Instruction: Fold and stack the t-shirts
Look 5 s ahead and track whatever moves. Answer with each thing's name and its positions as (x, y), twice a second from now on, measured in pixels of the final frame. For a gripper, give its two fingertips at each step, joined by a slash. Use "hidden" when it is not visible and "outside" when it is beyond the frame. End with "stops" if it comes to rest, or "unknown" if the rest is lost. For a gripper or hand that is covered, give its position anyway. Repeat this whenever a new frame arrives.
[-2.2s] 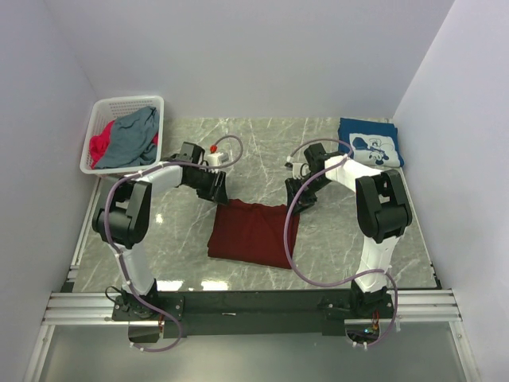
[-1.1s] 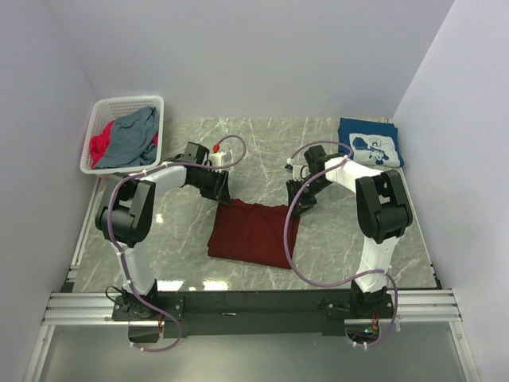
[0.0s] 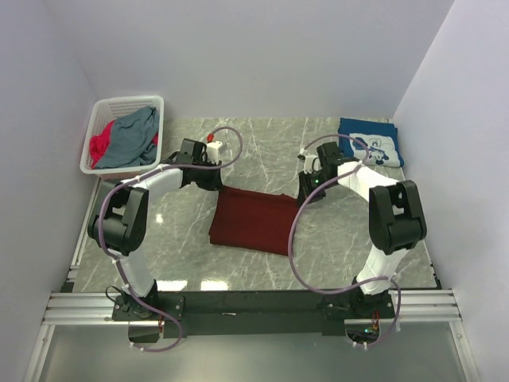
dark red folded t-shirt: (254, 220) (256, 207) stops
robot's left gripper: (221, 187)/(221, 187) (216, 179)/(220, 180) (225, 170)/(232, 171) (239, 186)/(241, 184) (230, 177)/(233, 175) (245, 208)/(246, 207) (235, 203)/(237, 202) (236, 227)/(238, 225) (228, 224)/(230, 222) (243, 196)/(252, 208) (284, 226)/(283, 241)
robot's right gripper: (298, 205)/(298, 205) (293, 188)/(295, 187) (282, 168)/(287, 168) (267, 186)/(268, 187) (277, 176)/(281, 179) (262, 208)/(262, 208) (271, 199)/(271, 199) (257, 230)/(257, 230) (276, 226)/(276, 226) (306, 194)/(311, 196) (318, 202)/(324, 208)

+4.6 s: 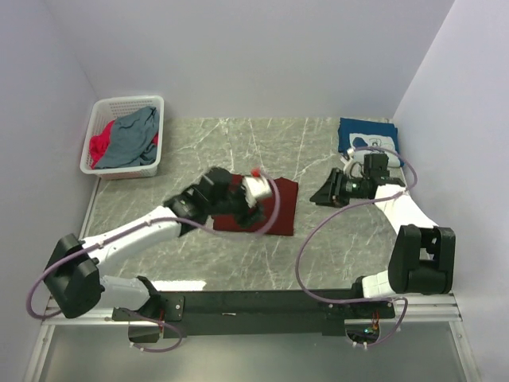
dark red folded t-shirt: (254, 204) (254, 204) (254, 202) (256, 203) (258, 203) (260, 204) (260, 204) (262, 203) (287, 185) (319, 159) (339, 140)
robot's left gripper: (256, 201)/(263, 217) (286, 228)/(285, 242) (289, 231)/(289, 233) (290, 218)/(290, 218) (292, 218)/(292, 218) (294, 215)/(294, 215) (296, 215)/(296, 215) (296, 211)/(297, 213) (244, 190)/(253, 214) (218, 202)/(233, 223) (214, 204)/(229, 226)
robot's right gripper: (310, 199)/(316, 202) (318, 202)/(324, 207) (319, 200)/(324, 206) (312, 196)/(318, 207) (292, 194)/(298, 207) (289, 191)/(293, 200) (288, 189)/(291, 195) (287, 191)/(287, 191) (303, 168)/(303, 169) (333, 130)/(334, 130) (346, 105)/(347, 104)

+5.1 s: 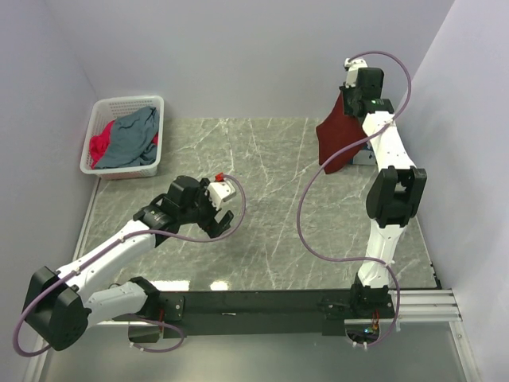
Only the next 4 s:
dark red folded t-shirt: (344, 135) (347, 134) (355, 130) (359, 128) (364, 129) (364, 133) (365, 138) stops
robot's left gripper: (212, 205)/(228, 226) (212, 204)/(228, 225) (211, 205)/(227, 226) (211, 205)/(227, 226) (211, 206)/(227, 228) (212, 208)/(227, 229) (211, 208)/(227, 229) (208, 203)/(227, 219) (188, 184)/(211, 188)
robot's right gripper: (348, 104)/(348, 104) (351, 102)/(351, 101) (359, 97)/(360, 97) (364, 94)/(364, 94) (378, 95)/(379, 95) (386, 99)/(386, 99) (387, 101)/(407, 94) (374, 115)/(395, 108) (358, 116)/(386, 110)

